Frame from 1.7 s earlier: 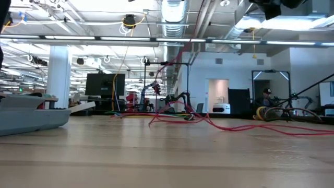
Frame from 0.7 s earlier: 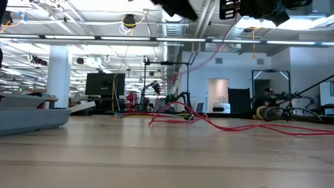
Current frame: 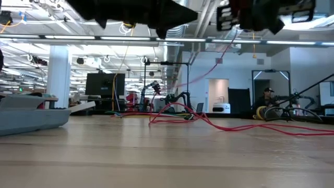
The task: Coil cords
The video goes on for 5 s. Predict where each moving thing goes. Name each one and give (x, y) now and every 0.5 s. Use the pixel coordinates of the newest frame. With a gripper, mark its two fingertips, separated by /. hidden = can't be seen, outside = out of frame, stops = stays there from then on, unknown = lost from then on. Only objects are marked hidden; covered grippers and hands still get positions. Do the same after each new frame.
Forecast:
black wire spool: (237, 9) (222, 21) (207, 33) (194, 42) (185, 48) (175, 52) (173, 53) (172, 53) (172, 53) (172, 53) (172, 49)
left gripper: (198, 15)/(197, 18) (195, 22)/(194, 26) (193, 29)/(191, 34) (188, 37)/(186, 42) (180, 45)/(178, 48) (172, 47)/(170, 51) (171, 48)/(168, 51) (171, 48)/(168, 51) (171, 48)/(168, 51) (170, 48)/(168, 52) (171, 43)/(168, 47)
right gripper: (236, 13)/(243, 19) (221, 26)/(227, 32) (205, 39)/(211, 45) (194, 48)/(199, 54) (197, 52)/(201, 57) (210, 57)/(213, 59) (202, 52)/(203, 58) (188, 44)/(187, 56) (178, 38)/(175, 54) (183, 38)/(175, 51) (180, 37)/(175, 47)

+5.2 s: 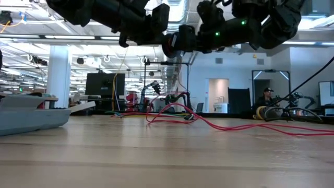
black wire spool: (173, 45) (169, 49) (168, 50) (170, 50) (175, 49) (177, 51) (177, 54) (181, 52) (196, 35) (219, 2) (219, 1)
long red wire: (213, 118) (213, 118) (213, 118) (212, 118) (213, 118) (214, 118) (214, 119) (214, 118) (214, 116) (214, 112) (214, 111)
left gripper: (171, 40)/(169, 43) (169, 42)/(166, 46) (169, 42)/(166, 46) (170, 41)/(168, 45) (173, 43)/(170, 47) (175, 46)/(172, 50) (175, 48)/(172, 52) (174, 42)/(172, 45) (168, 19)/(166, 22) (174, 27)/(173, 31) (193, 36)/(190, 40)
right gripper: (176, 36)/(175, 45) (174, 42)/(171, 50) (172, 44)/(170, 52) (178, 43)/(173, 51) (181, 40)/(178, 51) (181, 40)/(180, 53) (182, 43)/(180, 55) (186, 41)/(184, 53) (200, 26)/(197, 36) (221, 0)/(219, 7) (221, 0)/(219, 4)

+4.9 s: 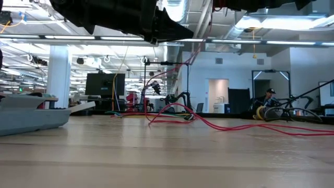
black wire spool: (219, 1) hidden (206, 0) (201, 11) (194, 32) (195, 18) hidden hidden hidden hidden hidden
long red wire: (214, 111) (214, 111) (213, 111) (212, 111) (214, 110) (215, 111) (216, 112) (217, 112) (219, 113) stops
left gripper: (194, 33)/(191, 38) (192, 45)/(187, 51) (188, 55)/(185, 59) (178, 38)/(176, 41) (185, 6)/(182, 8) (186, 8)/(183, 11) (187, 22)/(185, 25) (191, 37)/(188, 40) (195, 51)/(192, 55) (200, 56)/(197, 60) (197, 57)/(195, 61)
right gripper: (221, 0)/(219, 5) (220, 0)/(222, 1) (208, 0)/(207, 2) (204, 8)/(201, 15) (198, 26)/(195, 33) (199, 13)/(196, 20) outside outside outside outside outside

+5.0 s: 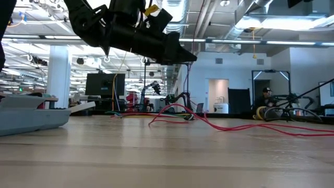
black wire spool: hidden hidden hidden hidden hidden hidden hidden (204, 6) (211, 3) stops
left gripper: (197, 57)/(195, 61) (195, 58)/(193, 61) (193, 60)/(190, 64) (194, 60)/(191, 64) (198, 55)/(195, 59) (202, 50)/(199, 55) (204, 44)/(201, 49) (201, 36)/(198, 41) (194, 15)/(192, 20) (199, 2)/(197, 6) (201, 0)/(198, 4)
right gripper: outside outside outside outside outside outside outside (209, 0)/(208, 5) (217, 0)/(215, 4) stops

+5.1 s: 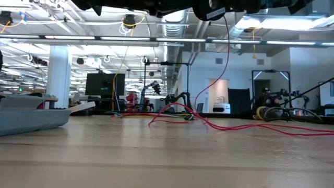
black wire spool: (210, 5) (204, 15) (194, 26) (178, 38) (182, 40) (184, 37) (184, 36) (185, 35) stops
left gripper: (201, 1)/(198, 5) (197, 9)/(195, 14) (188, 22)/(186, 27) (175, 33)/(173, 38) (179, 36)/(176, 41) (181, 33)/(178, 38) (181, 31)/(178, 36) (181, 30)/(178, 35) stops
right gripper: (215, 0)/(213, 5) (214, 7)/(210, 14) (237, 0)/(244, 2) (236, 41)/(239, 43) (208, 22)/(210, 25) (192, 28)/(192, 34) (187, 28)/(186, 36) (188, 28)/(186, 35) (189, 27)/(187, 35) stops

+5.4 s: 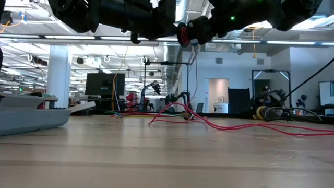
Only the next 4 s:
black wire spool: (188, 33) (189, 33) (190, 32) (200, 9) hidden hidden hidden hidden (206, 1)
left gripper: (183, 29)/(180, 33) (183, 29)/(180, 33) (169, 7)/(165, 23) (169, 33)/(166, 40) (187, 51)/(185, 54) (197, 52)/(194, 56) (196, 56)/(194, 60) (196, 58)/(194, 62) (194, 50)/(192, 54)
right gripper: (192, 26)/(190, 36) (193, 26)/(191, 36) (194, 25)/(192, 34) (204, 7)/(202, 13) (212, 0)/(212, 1) outside outside outside (209, 0)/(207, 5)

